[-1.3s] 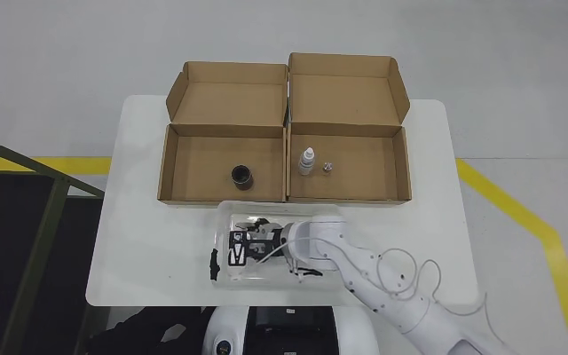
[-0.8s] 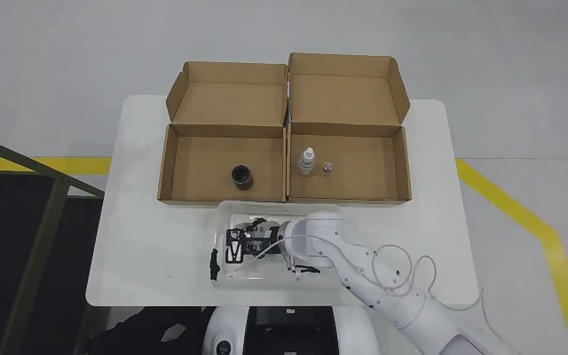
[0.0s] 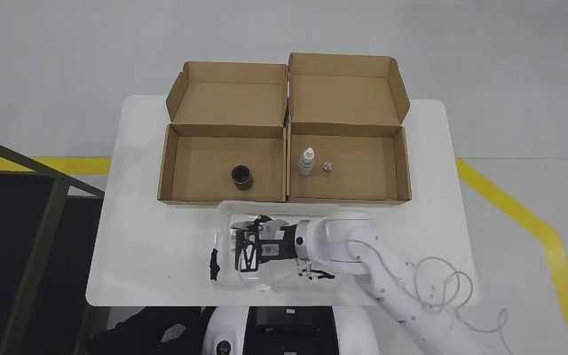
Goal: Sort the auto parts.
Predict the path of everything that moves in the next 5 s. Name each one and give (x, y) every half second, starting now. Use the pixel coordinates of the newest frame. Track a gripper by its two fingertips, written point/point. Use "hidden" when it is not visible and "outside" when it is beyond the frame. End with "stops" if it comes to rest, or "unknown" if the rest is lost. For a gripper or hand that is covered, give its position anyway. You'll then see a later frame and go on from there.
silver metal cylindrical part: (240, 237) (244, 228) (261, 204) (281, 192) (282, 189) (271, 194) (255, 196) (255, 182) hidden hidden hidden
robot's right gripper: (234, 247)/(235, 228) (237, 238)/(239, 216) (253, 215)/(257, 189) (274, 201)/(280, 172) (286, 197)/(292, 166) (258, 213)/(262, 185) (245, 208)/(247, 186) (246, 189)/(251, 171) (252, 179)/(257, 164) (256, 177)/(261, 163) (255, 182)/(259, 167)

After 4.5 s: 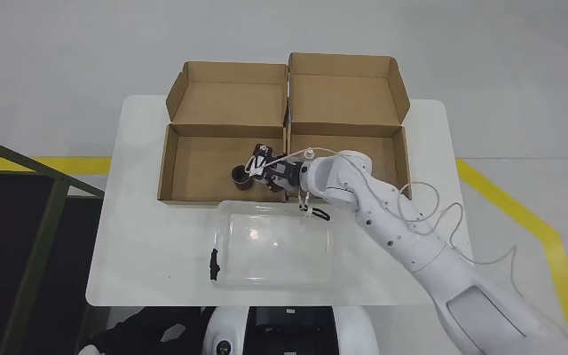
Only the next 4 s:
robot's right gripper: (256, 177)/(261, 163) (255, 182)/(259, 167) (253, 186)/(260, 161) (246, 187)/(257, 150) (277, 200)/(303, 139) (325, 193)/(361, 141) (364, 210)/(405, 163) (388, 228)/(432, 185) (405, 234)/(454, 193)

